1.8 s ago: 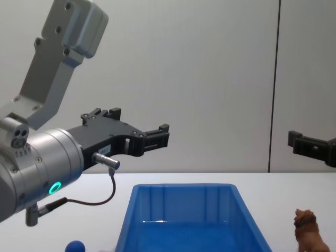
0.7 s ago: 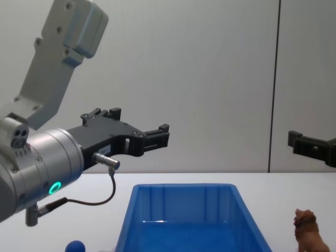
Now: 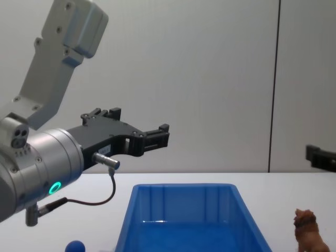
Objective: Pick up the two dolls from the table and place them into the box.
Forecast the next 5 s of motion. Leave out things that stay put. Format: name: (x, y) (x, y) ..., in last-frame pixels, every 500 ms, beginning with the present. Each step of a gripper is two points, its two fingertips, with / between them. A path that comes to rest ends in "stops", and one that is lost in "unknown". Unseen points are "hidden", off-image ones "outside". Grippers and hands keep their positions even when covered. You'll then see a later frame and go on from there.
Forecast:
pink pig figurine: hidden hidden hidden hidden hidden hidden (312, 174) (260, 173) (180, 236) hidden hidden
robot's right gripper: (309, 155)/outside outside outside outside outside outside (324, 193)/outside (259, 186)/(276, 182) (215, 196)/(244, 188) (231, 199)/(273, 189) (278, 210)/(323, 201)

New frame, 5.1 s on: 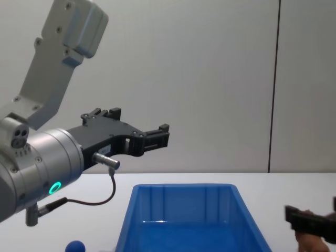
brown dog figurine: (310, 237) (310, 237) (310, 237) (309, 237) (300, 211) (272, 210) (230, 230) (194, 251) stops
robot's left gripper: (118, 115)/(163, 131) (118, 115)/(163, 131) (118, 115)/(163, 131) (118, 115)/(163, 131) (118, 115)/(163, 131) (118, 115)/(163, 131) (118, 115)/(163, 131) (118, 115)/(163, 131) (118, 115)/(163, 131) (107, 120)/(152, 136) (73, 148)/(117, 163)
robot's right gripper: (286, 214)/(332, 206) (300, 240)/outside outside/(333, 248) outside (304, 228)/(318, 225) (268, 186)/(282, 184) (216, 166)/(235, 162) (209, 170)/(247, 163) (247, 172)/(293, 166) (263, 173)/(310, 167) (268, 173)/(315, 167)

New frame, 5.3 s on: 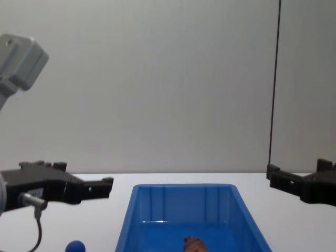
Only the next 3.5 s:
blue rounded toy: (75, 251) (75, 251) (75, 251) (73, 251) (77, 231) (101, 192) (138, 192) (155, 237)
robot's left gripper: (63, 170)/(107, 185) (60, 205)/(101, 222) (60, 231)/(96, 247) (67, 245)/outside (72, 230)/(82, 234) (100, 174)/(107, 177) (152, 139)/(163, 144) (178, 125)/(207, 136)

